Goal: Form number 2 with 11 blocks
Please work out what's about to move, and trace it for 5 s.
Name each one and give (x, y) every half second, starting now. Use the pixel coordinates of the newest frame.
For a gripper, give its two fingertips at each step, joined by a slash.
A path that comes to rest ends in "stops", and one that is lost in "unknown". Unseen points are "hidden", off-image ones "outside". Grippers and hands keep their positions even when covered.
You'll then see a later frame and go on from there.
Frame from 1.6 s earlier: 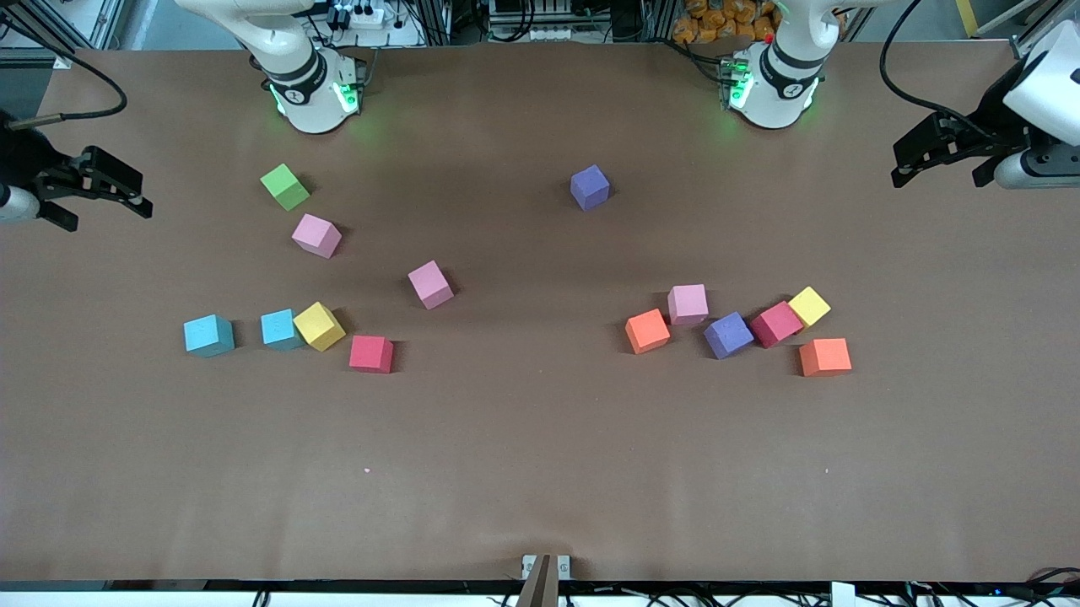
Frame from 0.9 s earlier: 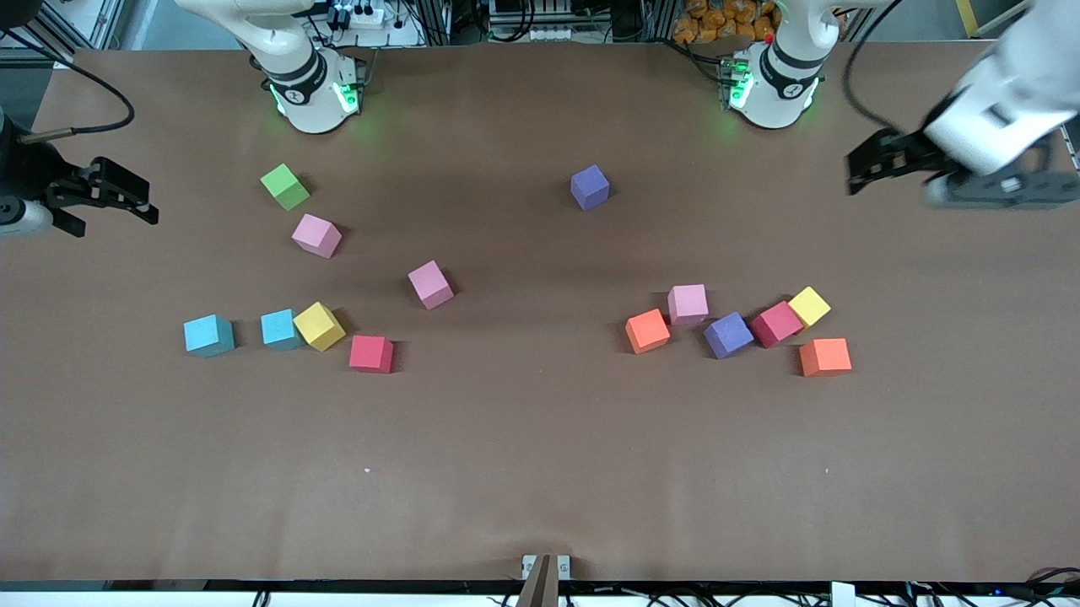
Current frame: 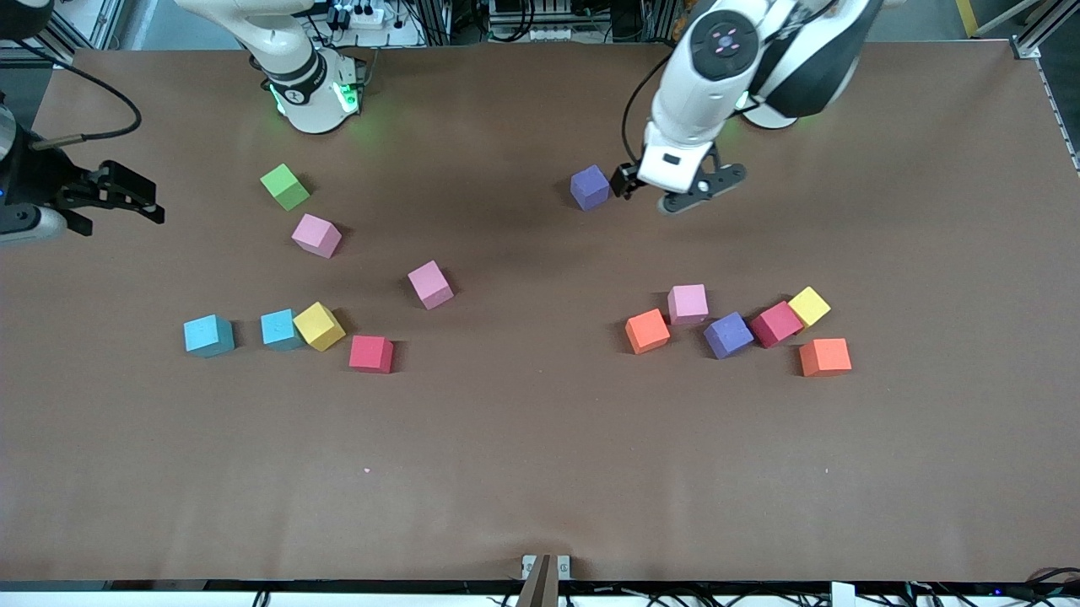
purple cube: (589, 187) (589, 187) (589, 187) (589, 187) (589, 187) (589, 187) (580, 191) (572, 196) hidden (534, 188) (537, 185)
robot's left gripper: (626, 195)/(672, 174) (593, 184)/(632, 159) (583, 186)/(619, 164) (574, 190)/(609, 169) (573, 197)/(607, 176) (575, 196)/(608, 176) (573, 193)/(595, 183) (555, 201)/(579, 196) (520, 193)/(544, 193) (524, 187)/(547, 187) (521, 195)/(559, 194)
robot's right gripper: (97, 230)/(163, 218) (123, 264)/(185, 255) (176, 300)/(229, 293) (216, 320)/(263, 314) (231, 338)/(276, 334) (241, 350)/(286, 348) (258, 354)/(302, 352) (265, 347)/(308, 345) (263, 334)/(306, 331) (263, 330)/(301, 328) (258, 334)/(286, 332)

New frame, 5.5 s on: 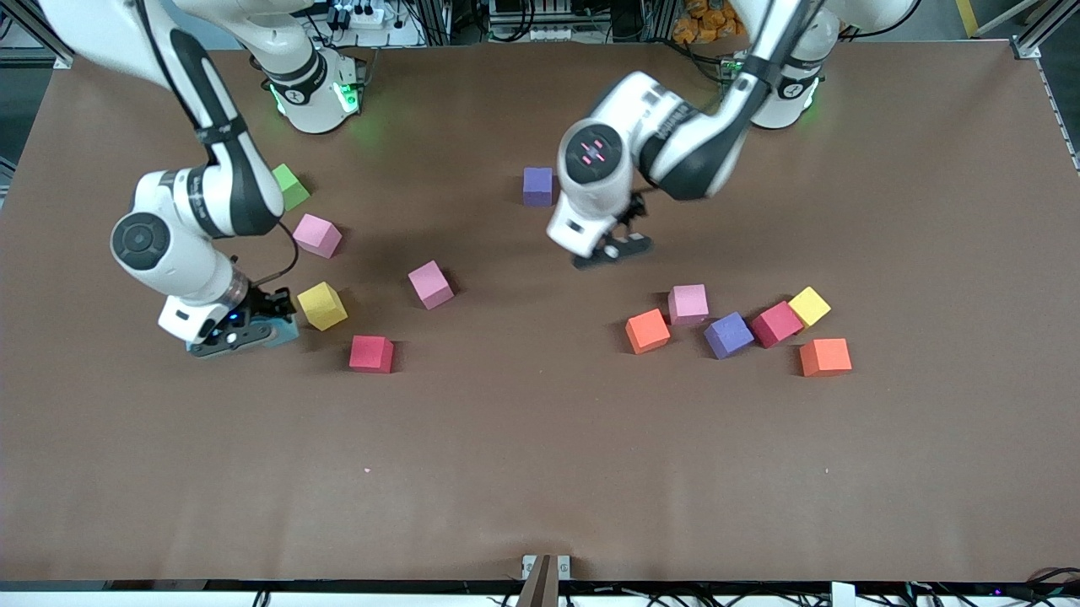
light blue cube: (275, 329) (346, 303) (432, 258) (480, 209) (497, 190) (505, 185) stops
orange cube: (646, 330) (646, 330) (646, 330) (646, 330) (646, 330) (646, 330) (645, 330) (642, 329) (640, 318) (630, 296) (618, 271)
robot's left gripper: (580, 235)/(627, 222) (632, 297)/(679, 284) (627, 322)/(673, 309) (633, 337)/(677, 324) (629, 343)/(671, 329) (629, 344)/(671, 330) (631, 343)/(663, 332) (633, 342)/(658, 333) (635, 329)/(659, 316) (644, 302)/(663, 283) (636, 275)/(648, 251)
robot's right gripper: (260, 327)/(288, 318) (334, 312)/(356, 292) (420, 268)/(427, 242) (480, 219)/(479, 194) (494, 199)/(494, 175) (502, 197)/(503, 173) (506, 197)/(506, 174) (507, 197)/(508, 175) (507, 197)/(508, 175) (502, 206)/(506, 168) (481, 207)/(489, 167)

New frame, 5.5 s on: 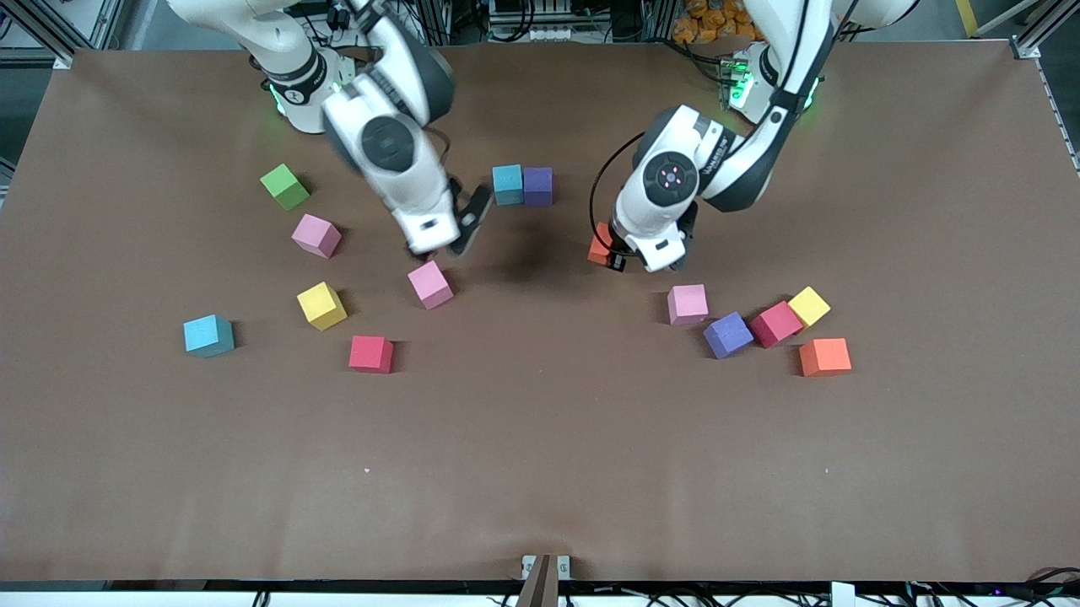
orange cube: (606, 246) (601, 231) (591, 221) (575, 213) (569, 204) (570, 198) stops
pink cube: (430, 283) (430, 283) (430, 283) (430, 283) (430, 283) (430, 283) (439, 282) (449, 278) (458, 274) (469, 269) (508, 254)
robot's left gripper: (611, 258)/(617, 234) (610, 236)/(611, 213) (598, 231)/(596, 208) (584, 223)/(582, 201) (577, 212)/(575, 190) (578, 206)/(576, 184) (575, 201)/(573, 179) (575, 200)/(573, 176) (570, 203)/(567, 165) (580, 189)/(582, 148) (647, 239)/(656, 194)
robot's right gripper: (430, 253)/(451, 212) (396, 291)/(430, 259) (409, 302)/(444, 273) (418, 306)/(451, 279) (417, 300)/(451, 275) (423, 296)/(445, 280) (431, 293)/(454, 280) (440, 290)/(465, 279) (444, 288)/(469, 279) (460, 281)/(485, 274) (494, 266)/(520, 262)

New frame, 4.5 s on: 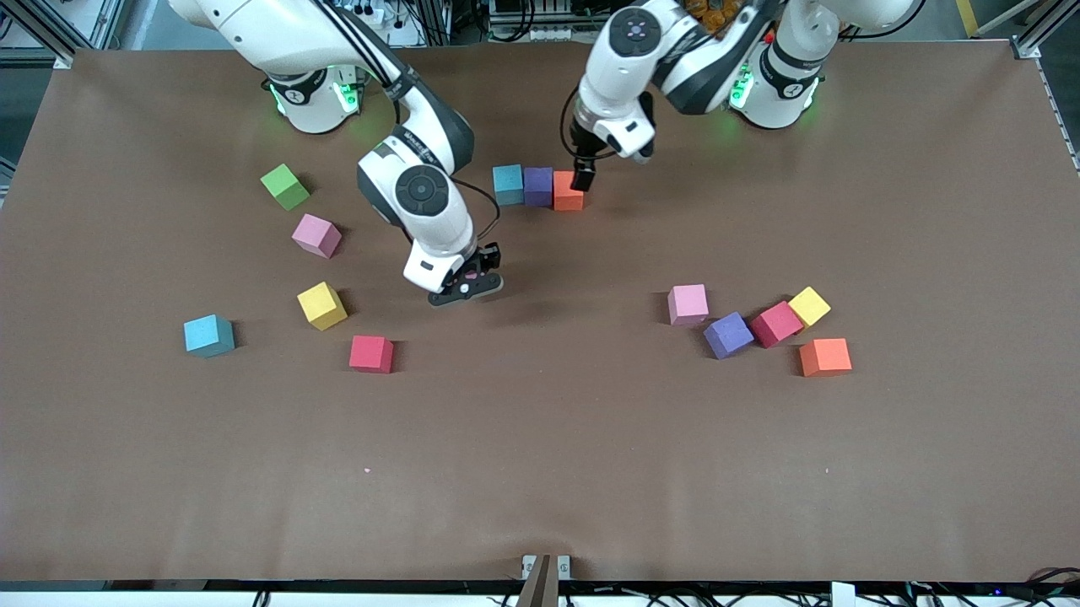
pink cube: (467, 270) (505, 255) (548, 235) (563, 219) stops
pink cube: (687, 305) (687, 305) (687, 305) (687, 305) (687, 305) (687, 305) (687, 305) (687, 305) (687, 305) (685, 305) (656, 298)
robot's left gripper: (577, 188)/(579, 148) (644, 235)/(653, 190) (662, 292)/(689, 255) (663, 292)/(705, 276) (677, 291)/(722, 283) (677, 294)/(721, 286) (676, 298)/(719, 291) (673, 302)/(716, 295) (669, 305)/(708, 298) (669, 304)/(697, 299) (646, 297)/(670, 293)
robot's right gripper: (458, 282)/(484, 274) (491, 267)/(517, 263) (538, 240)/(563, 238) (549, 225)/(573, 224) (553, 219)/(577, 219) (555, 218)/(579, 218) (549, 218)/(590, 217) (527, 236)/(572, 238) (449, 288)/(494, 297) (355, 329)/(401, 336) (298, 330)/(343, 321)

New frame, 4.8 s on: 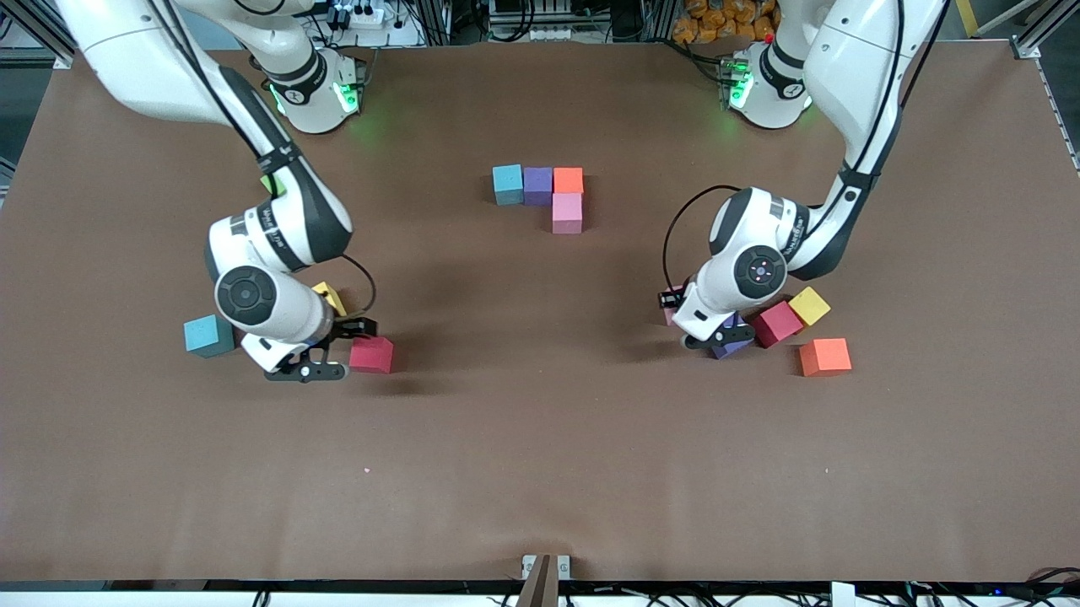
yellow cube: (322, 305) (322, 305) (322, 305) (323, 306) (324, 307) (324, 307) (324, 307) (327, 308) (339, 310) (355, 307) (384, 300)
pink cube: (683, 305) (627, 290) (606, 278) hidden hidden (575, 261) (573, 258) (570, 247) stops
robot's left gripper: (667, 303)/(693, 299) (613, 285)/(638, 282) (591, 271)/(616, 268) (577, 265)/(602, 263) (566, 264)/(591, 263) (557, 258)/(581, 258) (556, 254)/(580, 254) (552, 243)/(576, 243) (555, 239)/(579, 239) (555, 238)/(579, 238) (546, 243)/(586, 241)
robot's right gripper: (318, 335)/(365, 334) (290, 320)/(333, 305) (307, 312)/(346, 292) (299, 314)/(337, 291) (297, 315)/(335, 293) (299, 313)/(337, 293) (301, 312)/(338, 293) (312, 309)/(336, 297) (324, 309)/(346, 296) (342, 306)/(363, 291) (351, 305)/(372, 289)

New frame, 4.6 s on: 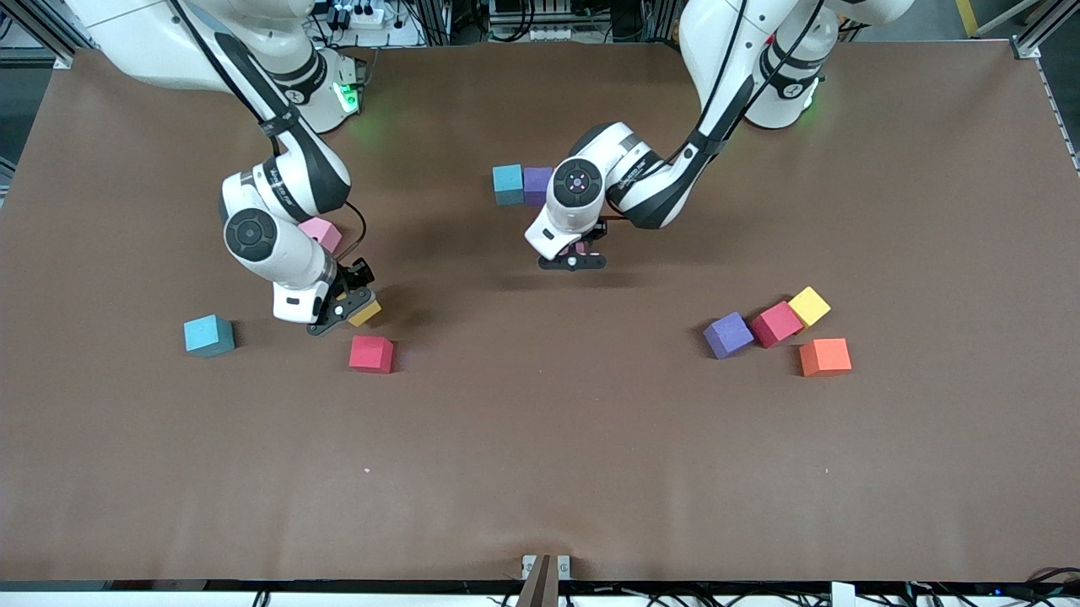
yellow cube: (358, 307) (388, 299) (419, 291) (466, 273) (513, 253) (524, 258) (530, 250) stops
robot's left gripper: (555, 238)/(579, 238) (544, 244)/(587, 242) (606, 261)/(654, 256) (744, 286)/(795, 290) (815, 282)/(865, 299) (823, 277)/(868, 299) (819, 271)/(861, 296) (815, 273)/(855, 300) (804, 281)/(843, 309) (801, 285)/(839, 312) (797, 288)/(835, 315)
robot's right gripper: (342, 306)/(364, 291) (354, 304)/(375, 289) (386, 299)/(406, 281) (449, 276)/(464, 255) (500, 260)/(509, 237) (514, 267)/(519, 244) (526, 256)/(528, 233) stops

